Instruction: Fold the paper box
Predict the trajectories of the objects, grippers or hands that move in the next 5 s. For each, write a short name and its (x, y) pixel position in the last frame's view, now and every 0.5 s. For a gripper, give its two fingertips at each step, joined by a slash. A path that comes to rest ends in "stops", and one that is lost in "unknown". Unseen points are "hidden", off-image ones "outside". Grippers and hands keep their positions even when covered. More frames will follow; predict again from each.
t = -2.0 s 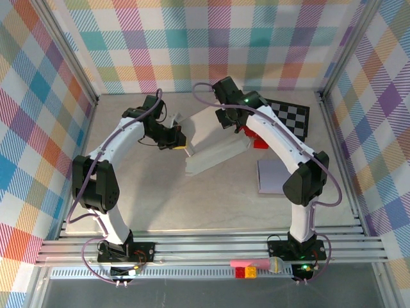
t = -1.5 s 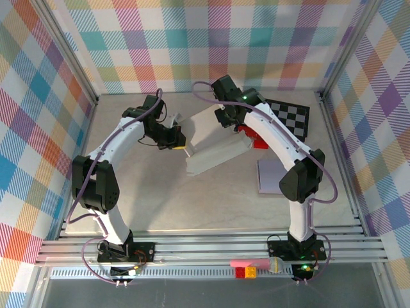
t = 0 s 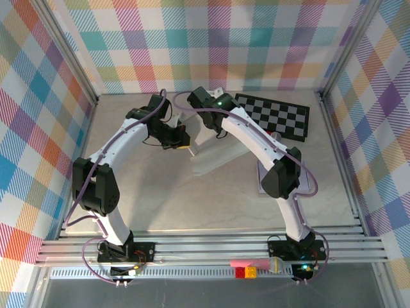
white paper box: (219, 137) (219, 137) (218, 145) (210, 168) (209, 169) (208, 169) (209, 171) stops
robot's left gripper: (190, 146)/(191, 146) (190, 146)/(190, 146) (190, 146)/(190, 146) (187, 170)/(188, 170) (187, 166)/(188, 165) (188, 165)/(188, 165) (188, 165)/(188, 165) (183, 168)/(187, 168) (184, 168)/(184, 168) (180, 162)/(190, 162) (183, 168)/(187, 168)
robot's right gripper: (232, 113)/(232, 113) (230, 114)/(234, 113) (235, 116)/(235, 116) (233, 151)/(234, 151) (233, 154)/(233, 154) (233, 157)/(233, 157) (235, 160)/(235, 160) (233, 164)/(234, 164) stops

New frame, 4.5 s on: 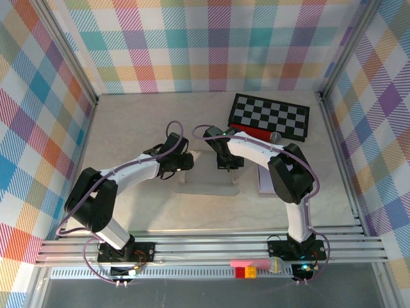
white paper box: (208, 171) (206, 172) (205, 172) (207, 171) (209, 167) (212, 164) (204, 166) (204, 166) (207, 167) (206, 168) (207, 170)
robot's left gripper: (180, 162)/(190, 162) (183, 168)/(187, 168) (183, 167)/(183, 167) (180, 165)/(188, 166) (167, 148)/(178, 145) (159, 164)/(166, 160) (173, 173)/(179, 169) (178, 162)/(183, 159) (184, 160)/(189, 157) (180, 161)/(186, 157) (167, 161)/(175, 157)
robot's right gripper: (233, 166)/(233, 166) (233, 166)/(233, 166) (231, 166)/(231, 166) (231, 168)/(232, 168) (235, 171)/(235, 171) (228, 185)/(228, 185) (211, 184)/(216, 194) (199, 147)/(210, 154) (185, 149)/(194, 152) (191, 148)/(193, 149) (200, 145)/(200, 145)

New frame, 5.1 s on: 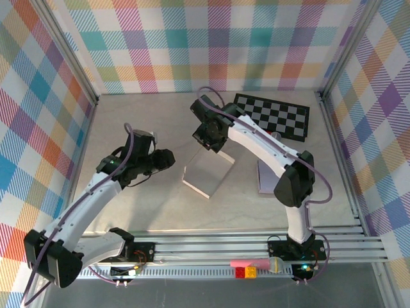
white paper box: (208, 171) (211, 167) (214, 162) (217, 159) (218, 159) (218, 158) (218, 158) (220, 156) (219, 154) (211, 156) (208, 156)
robot's left gripper: (164, 162)/(172, 159) (162, 174)/(171, 172) (165, 173)/(175, 172) (176, 156)/(186, 158) (179, 149)/(188, 150) (183, 149)/(189, 149) (188, 148)/(191, 148) (191, 149)/(191, 149) (191, 150)/(191, 150) (179, 149)/(179, 149) (179, 150)/(179, 150)
robot's right gripper: (205, 144)/(205, 144) (217, 135)/(217, 135) (215, 130)/(218, 134) (236, 120)/(246, 122) (242, 135)/(250, 134) (237, 134)/(244, 132) (238, 139)/(244, 137) (242, 139)/(247, 137) (238, 129)/(246, 127) (232, 132)/(238, 130) (229, 135)/(232, 134)

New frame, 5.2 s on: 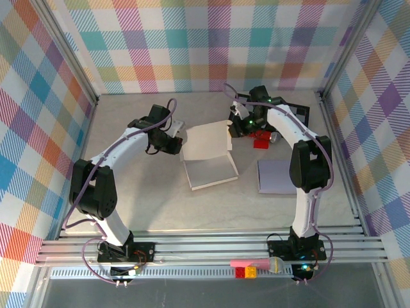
white paper box: (208, 156) (209, 155) (205, 149) (201, 144) (199, 141) (198, 145) (198, 150) (200, 151) (202, 151) stops
robot's left gripper: (179, 149)/(179, 149) (179, 148)/(179, 148) (178, 143)/(178, 143) (180, 129)/(180, 129) (179, 133)/(179, 133) (178, 138)/(178, 138) (181, 142)/(181, 142) stops
robot's right gripper: (229, 136)/(231, 135) (230, 133)/(230, 133) (227, 133)/(227, 133) (225, 125)/(225, 125) (221, 129)/(221, 129) (220, 135)/(221, 135) (211, 147)/(222, 152) (213, 146)/(223, 156) (224, 130)/(229, 143) (215, 135)/(217, 146) (213, 134)/(213, 138)

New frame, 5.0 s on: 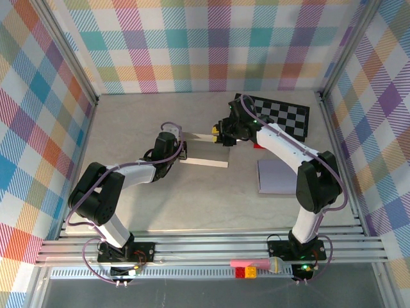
white paper box: (205, 150) (206, 152) (206, 152) (206, 155) (206, 158) stops
robot's left gripper: (184, 143)/(184, 143) (180, 146)/(187, 146) (171, 150)/(181, 149) (164, 151)/(173, 146) (175, 155)/(182, 150) (179, 156)/(184, 153) (180, 156)/(184, 153) (180, 158)/(184, 155) (182, 159)/(185, 157) (183, 160)/(185, 159) (179, 166)/(184, 163)
robot's right gripper: (213, 134)/(213, 138) (213, 139)/(213, 139) (212, 145)/(212, 145) (215, 157)/(215, 158) (214, 155)/(218, 165) (217, 151)/(224, 163) (234, 131)/(244, 139) (226, 149)/(233, 153) (224, 154)/(229, 156) (226, 158)/(228, 159) (227, 161)/(230, 163)

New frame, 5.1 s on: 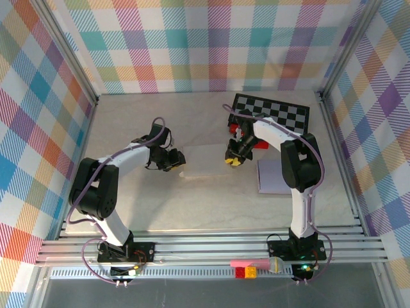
white paper box: (206, 160) (211, 161) (211, 161) (212, 161) (212, 162) (210, 166) (208, 169) stops
robot's left gripper: (178, 166)/(184, 164) (181, 169)/(187, 167) (180, 168)/(187, 165) (183, 164)/(190, 161) (187, 165)/(191, 163) (188, 164)/(191, 163) (185, 169)/(187, 168) (185, 172)/(186, 172) (185, 172)/(185, 172) (183, 173)/(183, 173) (181, 173)/(183, 173)
robot's right gripper: (228, 162)/(231, 164) (229, 160)/(235, 162) (231, 161)/(240, 163) (231, 163)/(239, 164) (231, 164)/(237, 165) (232, 165)/(235, 165) (231, 171)/(232, 172) (228, 171)/(235, 173) (225, 161)/(235, 165) (221, 163)/(232, 169) (216, 163)/(222, 169)

